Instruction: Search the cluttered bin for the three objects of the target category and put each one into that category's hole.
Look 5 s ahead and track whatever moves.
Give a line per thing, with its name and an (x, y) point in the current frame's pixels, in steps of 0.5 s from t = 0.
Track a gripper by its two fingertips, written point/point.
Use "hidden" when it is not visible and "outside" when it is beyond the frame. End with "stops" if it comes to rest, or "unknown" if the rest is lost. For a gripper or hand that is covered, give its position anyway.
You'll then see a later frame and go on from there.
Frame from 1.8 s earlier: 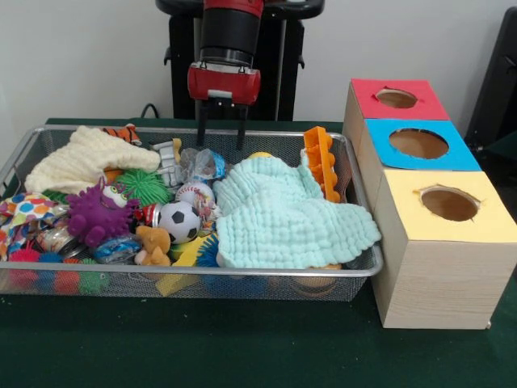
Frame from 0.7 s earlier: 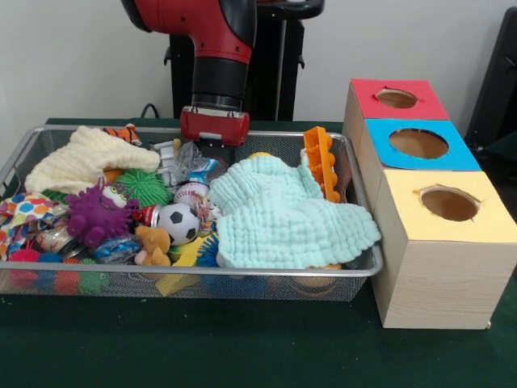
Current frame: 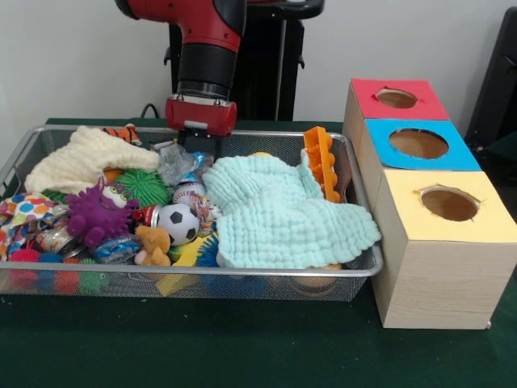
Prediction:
crushed clear plastic bottle with blue label: (183, 164) (166, 151) (150, 183) (150, 183) (150, 183) (150, 183) (151, 183) (149, 184) (154, 185) (157, 188) (158, 188)
gripper: (206, 178)/(180, 174) (189, 168)/(162, 163) (181, 160)/(153, 156) (182, 161)/(154, 157) (177, 161)/(149, 157) (152, 159)/(125, 154) (149, 168)/(122, 163) (162, 176)/(134, 172) (172, 180)/(143, 177) (176, 188)/(148, 185) (172, 190)/(144, 187)

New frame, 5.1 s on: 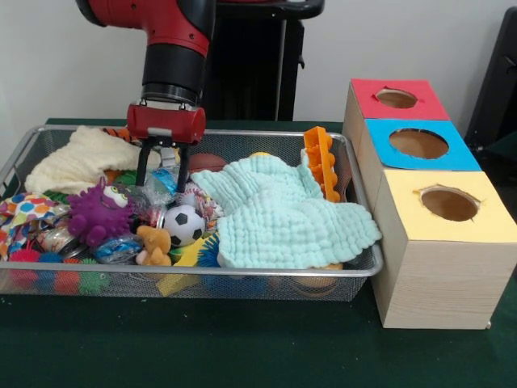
crushed clear plastic bottle with blue label: (158, 188) (152, 187) (162, 180) (170, 173) (174, 180) (179, 180) (188, 182) (187, 180) (193, 163) (215, 133) (243, 101)
gripper: (171, 190)/(143, 187) (172, 193)/(146, 189) (175, 194)/(152, 191) (176, 191)/(156, 188) (189, 185)/(161, 180) (195, 185)/(166, 180) (183, 182)/(178, 181) (182, 180)/(177, 180) (185, 166)/(180, 165) (210, 133)/(204, 132) (234, 103)/(228, 102)

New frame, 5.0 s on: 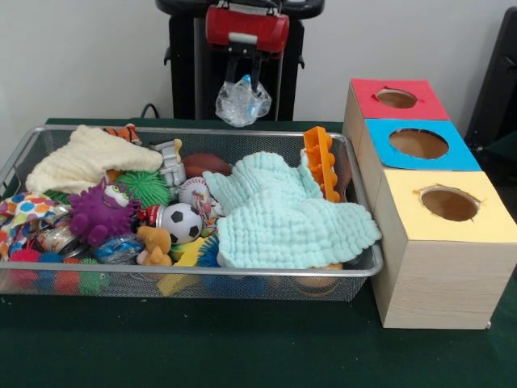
crushed clear plastic bottle with blue label: (243, 101) (275, 89) (307, 80) (347, 77) (373, 79) (379, 89) (387, 101) (397, 112) (401, 119) stops
gripper: (235, 102)/(229, 101) (271, 87)/(264, 86) (306, 80)/(299, 79) (341, 77)/(334, 76) (367, 78)/(361, 77) (373, 87)/(367, 86) (377, 101)/(371, 100) (394, 111)/(388, 110) (394, 117)/(389, 115) (401, 118)/(386, 115) (415, 118)/(386, 113)

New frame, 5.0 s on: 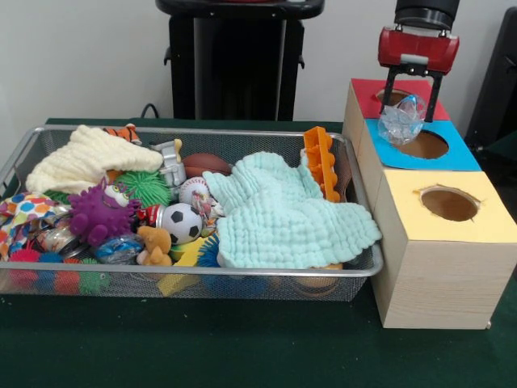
crushed clear plastic bottle with blue label: (402, 120) (404, 122) (421, 129) (425, 130) stops
gripper: (415, 118)/(386, 113) (415, 119)/(386, 113) (431, 121)/(400, 116) (452, 122)/(419, 118) (459, 122)/(425, 118) (457, 120)/(424, 116) (437, 118)/(437, 118) (438, 118)/(438, 118) (432, 119)/(432, 119) (421, 120)/(421, 120) (380, 137)/(380, 137)

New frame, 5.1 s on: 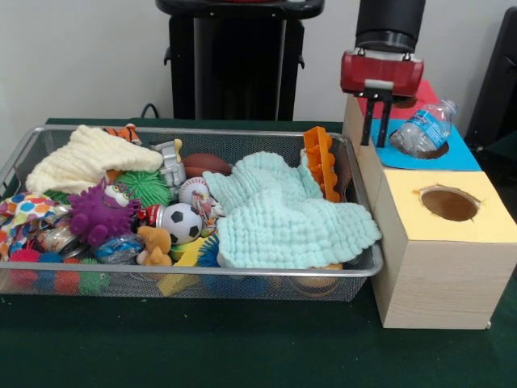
gripper: (371, 142)/(371, 142) (344, 164)/(344, 164) (354, 165)/(354, 165) (358, 158)/(358, 158) (365, 150)/(365, 150) (376, 143)/(376, 143) (410, 126)/(410, 126) (416, 118)/(416, 118) (398, 127)/(398, 127) (383, 137)/(383, 137) (390, 141)/(390, 141)

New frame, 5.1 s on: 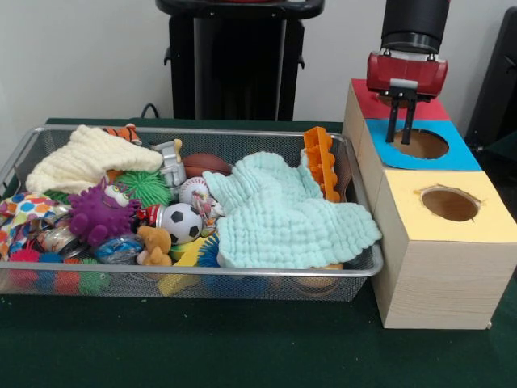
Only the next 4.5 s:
gripper: (392, 141)/(392, 141) (402, 141)/(402, 141) (402, 140)/(402, 140) (387, 137)/(387, 137) (351, 130)/(351, 130) (299, 135)/(299, 135) (278, 149)/(278, 149) (253, 170)/(253, 170) (241, 187)/(207, 184) (220, 213)/(186, 210)

